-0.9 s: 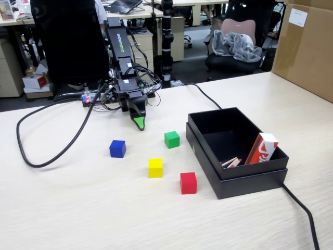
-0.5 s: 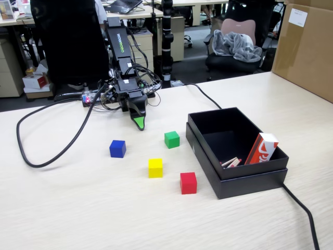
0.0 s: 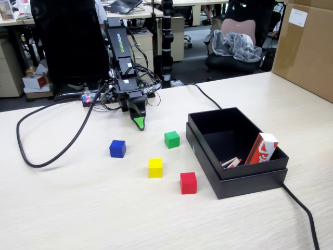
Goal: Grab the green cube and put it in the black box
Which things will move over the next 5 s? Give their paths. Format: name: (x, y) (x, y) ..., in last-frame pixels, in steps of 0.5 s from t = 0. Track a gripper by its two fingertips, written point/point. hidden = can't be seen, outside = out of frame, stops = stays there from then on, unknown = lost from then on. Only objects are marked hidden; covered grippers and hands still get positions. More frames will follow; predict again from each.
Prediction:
green cube: (172, 140) (172, 140) (172, 140) (172, 140) (172, 140) (172, 140) (175, 133) (193, 99) (205, 116) (209, 136) (210, 141)
black robot gripper: (142, 130)/(143, 127) (142, 130)/(143, 127) (142, 129)/(144, 125) (148, 125)/(153, 118) (163, 128)/(170, 127) (166, 136)/(173, 138) (173, 136)/(180, 140) (192, 104)/(202, 103) (204, 121)/(214, 120) (208, 137)/(218, 139) (202, 123)/(216, 120)

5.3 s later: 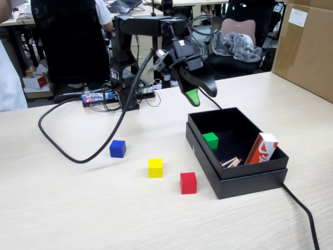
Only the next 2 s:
black robot gripper: (197, 106)/(214, 96) (173, 116)/(183, 110) (149, 127)/(152, 123) (138, 131)/(139, 128) (137, 131)/(138, 128)

